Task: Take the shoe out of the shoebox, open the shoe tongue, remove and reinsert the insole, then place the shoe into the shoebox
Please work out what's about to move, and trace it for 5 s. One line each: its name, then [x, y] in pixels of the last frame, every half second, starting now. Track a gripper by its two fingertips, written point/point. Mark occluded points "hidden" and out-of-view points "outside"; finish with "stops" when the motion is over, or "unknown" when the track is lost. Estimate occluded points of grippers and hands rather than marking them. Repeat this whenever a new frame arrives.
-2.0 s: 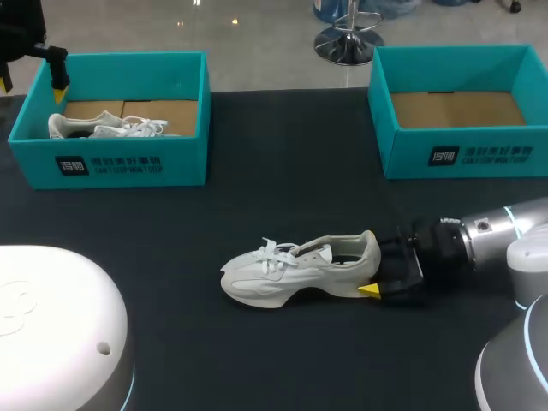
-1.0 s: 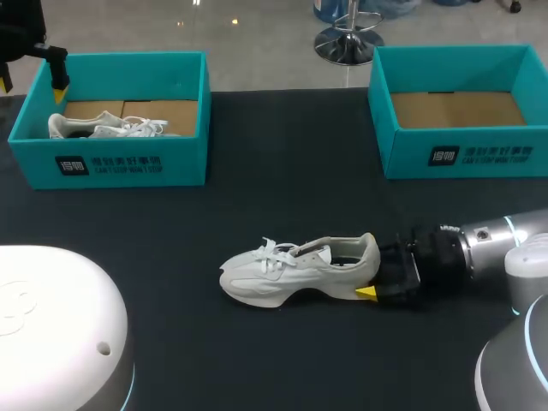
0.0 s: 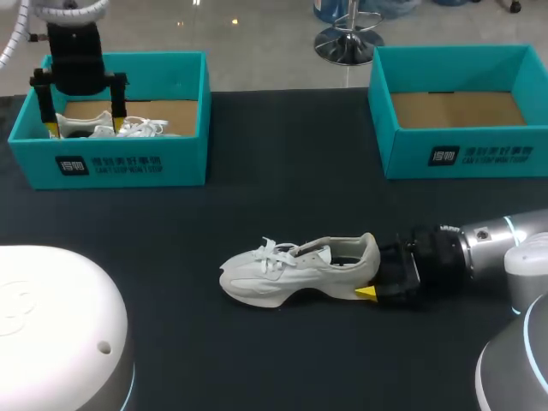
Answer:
robot's left gripper: [113, 133]/[61, 138] [129, 152]/[78, 155] [166, 169]/[123, 184] [213, 190]/[191, 219] [201, 184]/[203, 217] [210, 198]/[237, 228] [213, 203]/[258, 224] [229, 224]/[279, 230] [263, 224]/[310, 233] [289, 238]/[335, 246] [296, 249]/[337, 259]

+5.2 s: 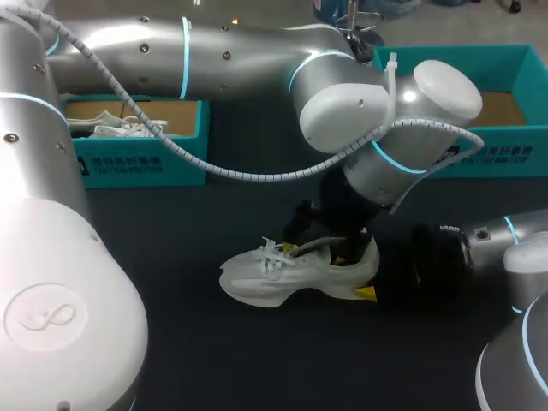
robot's left gripper: [287, 251]/[327, 262] [265, 260]/[305, 269] [274, 255]/[316, 265] [286, 251]/[301, 255] [270, 248]/[271, 248] [245, 244]/[269, 249] [256, 231]/[284, 236] [269, 230]/[271, 231] [252, 241]/[254, 241] [242, 239]/[261, 243] [246, 198]/[287, 224]

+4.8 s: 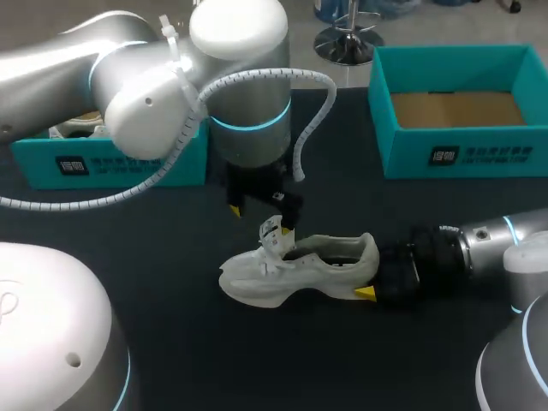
robot's left gripper: [245, 214]/[282, 230] [252, 189]/[283, 226] [275, 195]/[285, 242] [287, 191]/[296, 232] [315, 212]/[316, 234] [318, 243]/[318, 244] [326, 257]/[326, 258] [321, 272]/[321, 272] [324, 265]/[322, 279] [322, 266]/[319, 282] [317, 279]/[317, 280]

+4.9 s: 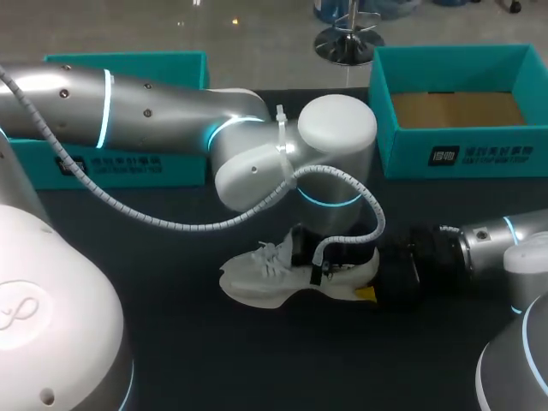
blue insole: hidden [302, 271] [302, 267] [303, 264] [307, 262] [325, 260] [339, 259] [341, 258] [343, 242] [322, 176] [302, 110]
robot's left gripper: [318, 277]/[317, 283] [318, 276]/[318, 277] [319, 262]/[318, 264] [309, 252]/[309, 253] [314, 256]/[314, 257] [348, 256]/[348, 256] [348, 246]/[345, 270] [346, 252]/[345, 262] [357, 250]/[357, 252] [366, 171]/[367, 172] [307, 95]/[307, 96]

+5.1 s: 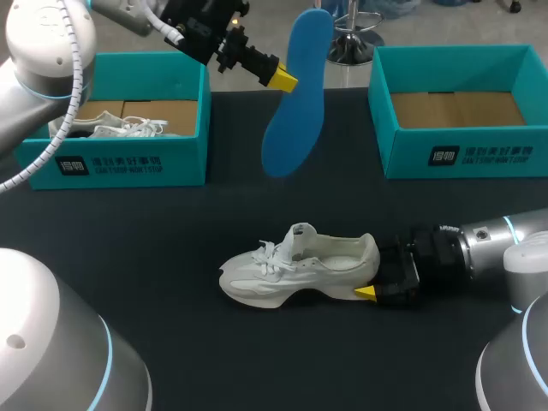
blue insole: [298, 97] [283, 88] [269, 80] [254, 71] [255, 71] [255, 71] [255, 71] [255, 71] [254, 70] [251, 65] [249, 63]
robot's left gripper: [292, 85]/[292, 86] [274, 82]/[274, 82] [251, 55]/[251, 55] [242, 43]/[242, 43] [245, 43]/[244, 42] [245, 43]/[244, 42] [244, 42]/[244, 42] [244, 42]/[244, 42] [244, 42]/[244, 42] [239, 32]/[239, 31] [238, 32]/[237, 32]
robot's right gripper: [354, 292]/[349, 259] [354, 292]/[349, 259] [354, 292]/[349, 259] [354, 292]/[349, 259] [357, 292]/[351, 254] [380, 282]/[376, 243] [390, 258]/[385, 217] [398, 247]/[393, 206] [403, 250]/[397, 207] [401, 251]/[396, 208] [395, 243]/[392, 200]

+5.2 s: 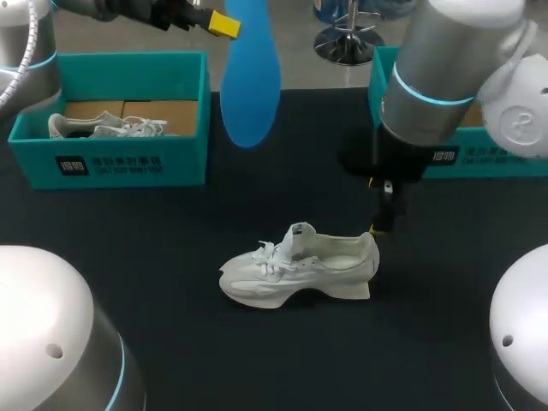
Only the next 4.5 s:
white sneaker: [300, 272] [300, 272] [300, 272] [300, 272] [299, 271] [302, 255] [316, 232] [328, 223] [357, 232] [360, 226]
robot's right gripper: [378, 232]/[377, 191] [344, 232]/[346, 194] [336, 247]/[340, 212] [338, 265]/[340, 233] [339, 257]/[340, 246] [340, 239]/[340, 238] [358, 202]/[358, 200] [361, 198]/[360, 197] [401, 215]/[401, 214] [403, 232]/[404, 231]

